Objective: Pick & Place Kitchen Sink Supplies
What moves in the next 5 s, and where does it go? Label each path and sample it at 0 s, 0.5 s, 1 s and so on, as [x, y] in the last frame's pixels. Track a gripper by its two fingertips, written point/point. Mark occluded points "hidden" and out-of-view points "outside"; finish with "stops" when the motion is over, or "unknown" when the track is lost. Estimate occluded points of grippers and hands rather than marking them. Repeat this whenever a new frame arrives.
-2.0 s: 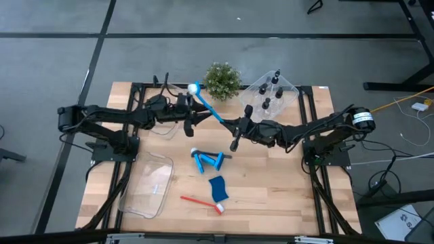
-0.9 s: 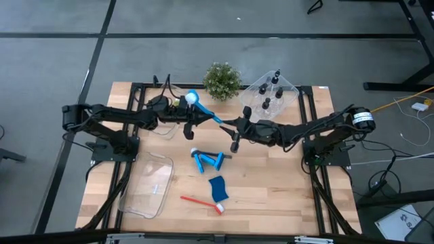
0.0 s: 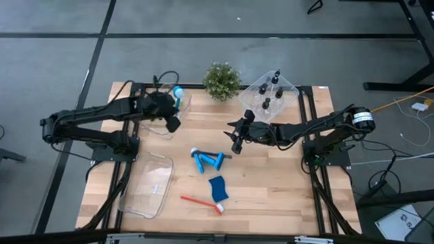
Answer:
blue dish brush: [178, 98] [174, 103] [170, 109] [167, 115] stops
grey dish brush: [210, 154] [210, 154] [210, 154] [210, 154] [210, 154] [210, 154] [210, 154] [210, 154] [209, 155] [210, 149] [209, 132]
robot's left gripper: [178, 110]/[178, 110] [164, 117]/[164, 117] [160, 119]/[160, 119] [160, 118]/[160, 119] [160, 115]/[162, 117] [167, 109]/[168, 111] [186, 102]/[188, 105] [190, 105]/[192, 108] stops
robot's right gripper: [224, 131]/[228, 124] [226, 133]/[229, 125] [227, 133]/[230, 125] [227, 133]/[230, 125] [227, 133]/[230, 126] [232, 142]/[234, 134] [232, 156]/[232, 148] [227, 160]/[229, 152] [227, 159]/[228, 155] [228, 153]/[228, 152] [226, 143]/[226, 142]

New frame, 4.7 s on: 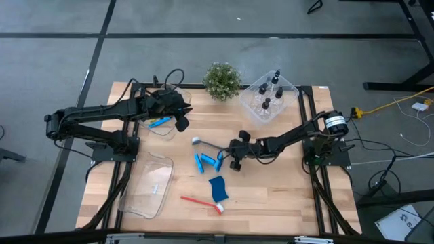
grey dish brush: [210, 144] [208, 123] [206, 102] [202, 106] [199, 109] [199, 112] [198, 113] [197, 114] [198, 113] [198, 112] [193, 107]
robot's left gripper: [190, 106]/[192, 109] [191, 106]/[192, 109] [195, 108]/[196, 110] [198, 110]/[198, 113] [202, 110]/[203, 117] [202, 107]/[203, 115] [202, 109]/[203, 118] [205, 113]/[205, 119] [206, 117]/[206, 117] [207, 117]/[207, 117] [199, 109]/[199, 109]
robot's right gripper: [227, 151]/[227, 150] [227, 133]/[227, 132] [222, 115]/[223, 114] [218, 117]/[218, 116] [216, 121]/[216, 120] [216, 124]/[216, 122] [215, 125]/[216, 124] [215, 126]/[216, 125] [215, 126]/[216, 125] [217, 133]/[218, 128] [221, 138]/[223, 130]

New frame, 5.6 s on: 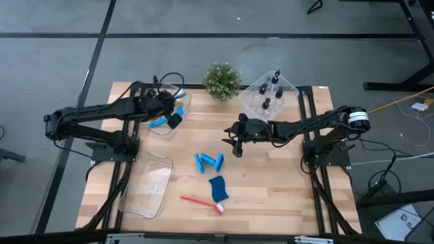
grey dish brush: [176, 99] [168, 111] [166, 117] stops
robot's left gripper: [173, 105]/[174, 105] [165, 114]/[166, 115] [161, 117]/[162, 118] [170, 110]/[171, 111] [193, 113]/[194, 115] [197, 163]/[196, 165] [199, 193]/[198, 196] [197, 203]/[196, 205] [198, 195]/[197, 199] [199, 196]/[196, 203] [200, 199]/[197, 206]
robot's right gripper: [222, 139]/[224, 131] [222, 139]/[224, 131] [223, 140]/[225, 132] [223, 140]/[225, 132] [219, 146]/[221, 137] [220, 153]/[220, 144] [223, 154]/[225, 145] [226, 156]/[228, 148] [227, 155]/[229, 146] stops

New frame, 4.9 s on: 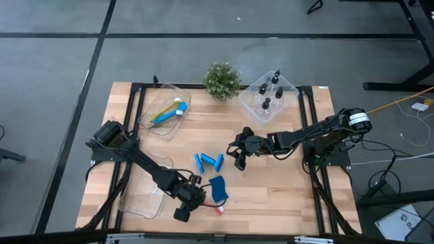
red dish brush: [204, 204] [204, 204] [205, 203] [205, 199] [199, 196] [191, 179] [190, 151] [190, 118] [178, 96] [172, 101] [169, 110]
robot's left gripper: [199, 199]/[196, 206] [199, 198]/[196, 205] [198, 201]/[198, 202] [198, 195]/[197, 196] [193, 195]/[193, 196] [187, 177]/[187, 178] [188, 152]/[187, 153] [187, 117]/[187, 118] [173, 100]/[173, 100] [165, 107]/[166, 107] [163, 107]/[164, 109]

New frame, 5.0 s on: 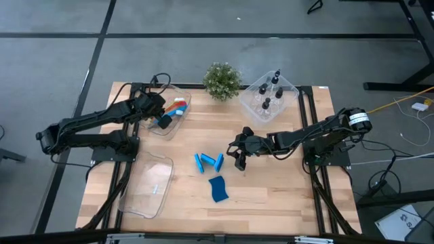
clear plastic container: [146, 184] [146, 184] [146, 184] [146, 184] [146, 184] [152, 182] [166, 177] [177, 171] [180, 169] [180, 169] [190, 170]
light blue sponge: [199, 163] [199, 163] [199, 163] [199, 163] [199, 163] [199, 163] [201, 162] [205, 159] [211, 157] [211, 156] [218, 154]
light blue sponge: [208, 160] [208, 160] [208, 160] [208, 160] [208, 160] [208, 160] [210, 159] [214, 158] [223, 157] [229, 155] [233, 155]
light blue sponge: [219, 162] [219, 162] [219, 162] [219, 162] [219, 162] [219, 162] [220, 162] [221, 163] [233, 169] [234, 169] [236, 169]
robot's left gripper: [163, 107]/[164, 109] [167, 107]/[169, 110] [180, 132]/[180, 133] [169, 160]/[169, 160] [163, 169]/[163, 169] [174, 167]/[174, 167] [192, 161]/[192, 161] [203, 151]/[203, 151] [214, 148]/[214, 148] [210, 146]/[210, 146] [186, 167]/[186, 167]

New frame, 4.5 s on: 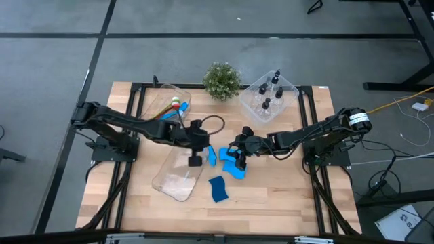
clear plastic container: [180, 169] [190, 170] [199, 172] [210, 169] stops
light blue sponge: [211, 156] [218, 154] [226, 151] [234, 147] stops
light blue sponge: [229, 155] [233, 155] [238, 156] [245, 155] stops
light blue sponge: [234, 169] [236, 169] [239, 169] [243, 168] stops
dark blue sponge: [218, 189] [223, 190] [228, 190] [238, 190] stops
robot's left gripper: [210, 146]/[210, 146] [186, 167]/[186, 167] [204, 177]/[204, 177] [227, 160]/[227, 160] [224, 151]/[224, 151] [197, 154]/[197, 154] [181, 143]/[181, 143] [172, 127]/[172, 127] stops
robot's right gripper: [227, 153]/[229, 145] [227, 154]/[229, 146] [233, 156]/[235, 148] [236, 156]/[238, 148] [238, 158]/[240, 150] [235, 158]/[236, 149] [234, 157]/[235, 149] [234, 157]/[235, 149] [233, 156]/[235, 147] [237, 158]/[239, 149] [239, 159]/[239, 149]

